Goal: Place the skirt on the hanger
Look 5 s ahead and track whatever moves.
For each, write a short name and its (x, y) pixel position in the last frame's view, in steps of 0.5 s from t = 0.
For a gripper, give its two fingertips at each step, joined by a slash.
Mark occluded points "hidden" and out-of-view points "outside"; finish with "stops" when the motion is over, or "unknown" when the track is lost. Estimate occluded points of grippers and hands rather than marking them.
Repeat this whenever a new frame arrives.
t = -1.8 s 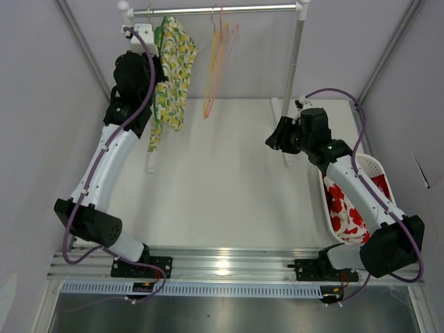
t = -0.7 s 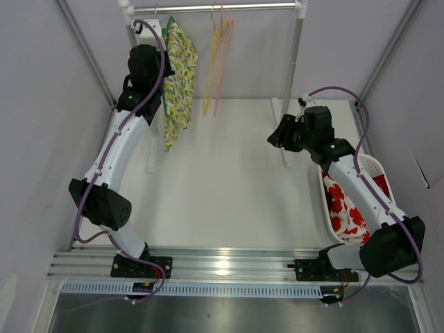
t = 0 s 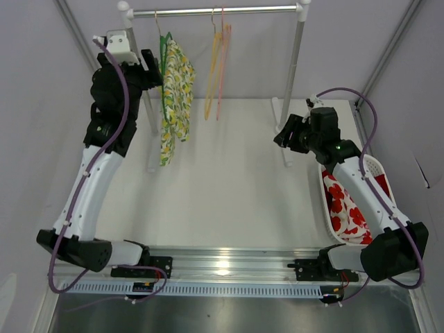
white skirt with red flowers: (348, 209) (348, 209) (348, 209) (348, 208) (341, 188) (293, 193) (263, 199) (264, 201) (268, 200) stops
robot's left gripper: (130, 61)/(156, 59) (161, 99)/(184, 102) (202, 142)/(220, 150) (210, 148)/(226, 156) (211, 152)/(227, 160) (206, 154)/(223, 162) (209, 170)/(225, 176) (208, 192)/(222, 195) (213, 201)/(225, 203) (221, 198)/(232, 201) (230, 197)/(230, 197)
robot's right gripper: (275, 139)/(287, 142) (319, 171)/(334, 180) (327, 182)/(343, 193) (333, 187)/(335, 189) (344, 148)/(344, 148) (279, 132)/(279, 132) (280, 182)/(293, 185) (255, 189)/(269, 189) (244, 202)/(255, 202) (249, 233)/(261, 232) (253, 237)/(256, 237)

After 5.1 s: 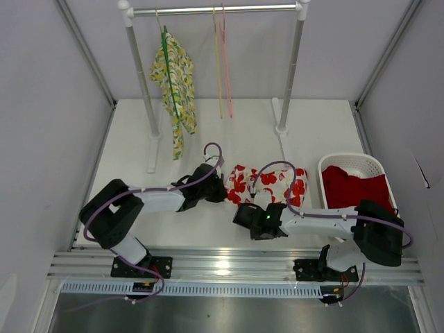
green hanger: (170, 69) (169, 69) (171, 69) (171, 69) (171, 69) (174, 68) (173, 64) stops
lemon print skirt: (175, 88) (173, 89) (174, 87) (173, 89) (173, 88) (174, 87) (172, 95) stops
white skirt with red flowers: (267, 198) (244, 177) (235, 158) (232, 174) (247, 196) (253, 189) stops
robot's left gripper: (226, 194)/(226, 194) (197, 167)/(197, 167) (169, 150)/(169, 150) (151, 153)/(151, 153) (183, 177)/(183, 177) (186, 162)/(199, 160) (195, 169)/(210, 170) (181, 118)/(197, 125) (210, 57)/(225, 57) (203, 43)/(219, 41) (215, 50)/(231, 48)
robot's right gripper: (258, 233)/(258, 233) (283, 176)/(283, 176) (302, 139)/(302, 139) (313, 135)/(313, 135) (292, 159)/(292, 159) (291, 143)/(291, 143) (288, 139)/(305, 145) (288, 128)/(305, 134) (281, 132)/(298, 137) (283, 134)/(300, 138) (285, 133)/(302, 138)

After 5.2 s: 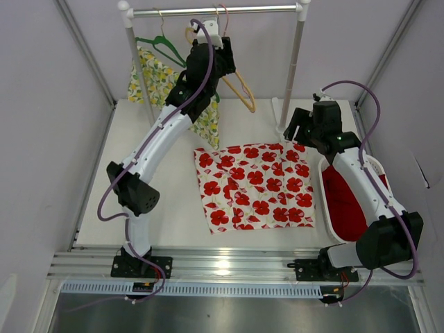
green hanger: (173, 60) (173, 61) (173, 61) (172, 63) (172, 65) (170, 68) (168, 69) (164, 68) (163, 66) stops
yellow hanger: (220, 66) (218, 64) (218, 67) (217, 68) (214, 67) (213, 66) (214, 66) (213, 68) (208, 60) (199, 57) (184, 75)
robot's left gripper: (216, 54)/(231, 52) (217, 60)/(232, 59) (212, 52)/(229, 52) (212, 56)/(225, 55) (211, 57)/(223, 57) (205, 52)/(214, 52) (210, 58)/(219, 58) (215, 56)/(215, 56) (209, 49)/(209, 49) (198, 45)/(198, 45) (186, 63)/(186, 63)

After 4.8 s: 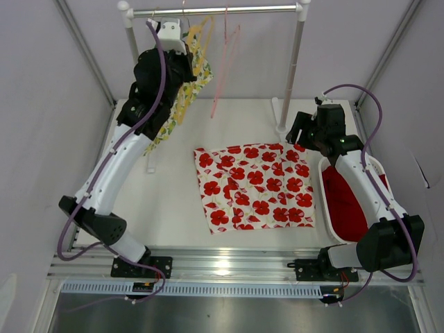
yellow hanger: (190, 68) (171, 91) (186, 127) (233, 193) (251, 219) (257, 226) (259, 229) (257, 221) (257, 215) (259, 212) (260, 208)
robot's left gripper: (191, 54)/(191, 54) (164, 83)/(164, 83) (172, 125)/(172, 125) (230, 193)/(230, 193) (242, 210)/(242, 210) (245, 216)/(245, 216) (244, 219)/(244, 219) (246, 211)/(246, 211) (245, 209)/(245, 209) (245, 209)/(245, 209) (249, 202)/(249, 202)
robot's right gripper: (288, 137)/(304, 141) (291, 139)/(308, 143) (300, 153)/(317, 159) (299, 157)/(316, 163) (266, 194)/(282, 194) (237, 217)/(251, 213) (219, 231)/(231, 224) (210, 234)/(222, 227) (211, 234)/(224, 227) (217, 229)/(220, 227) (214, 226)/(218, 224)

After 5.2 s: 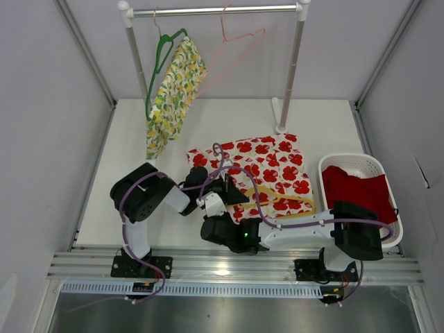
white skirt with red flowers: (253, 180) (253, 180) (253, 180) (253, 180) (251, 177) (247, 173) (244, 169) (242, 171) (240, 172) (237, 172) (236, 171)
yellow hanger: (260, 207) (261, 205) (261, 205) (260, 204) (259, 203) (258, 199) (256, 195) (257, 193) stops
robot's left gripper: (249, 199)/(249, 199) (249, 197)/(249, 197) (249, 197)/(249, 197) (249, 196)/(249, 196) (248, 194)/(248, 194) (247, 192)/(247, 192) (247, 188)/(247, 188) (244, 186)/(244, 186) stops
robot's right gripper: (215, 226)/(218, 224) (211, 228)/(220, 221) (210, 227)/(222, 217) (217, 222)/(220, 220) (217, 213)/(218, 212) (217, 211)/(218, 210) (216, 198)/(218, 197) (213, 210)/(214, 209) (237, 203)/(245, 200) (284, 190)/(291, 192) (290, 187)/(299, 192)

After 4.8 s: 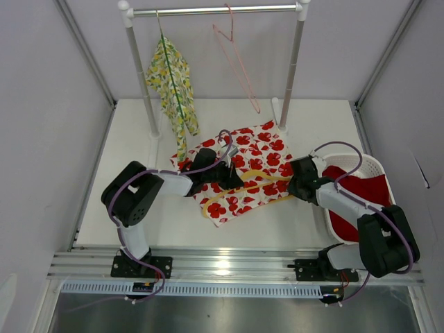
robot's right gripper: (290, 188)/(297, 192) (292, 185)/(298, 189) (293, 180)/(293, 180) (286, 178)/(290, 180) (281, 180)/(291, 184) (284, 180)/(287, 181) (285, 180)/(285, 180) (289, 178)/(289, 178) (288, 166)/(288, 166) (288, 158)/(288, 158) (288, 154)/(288, 154)

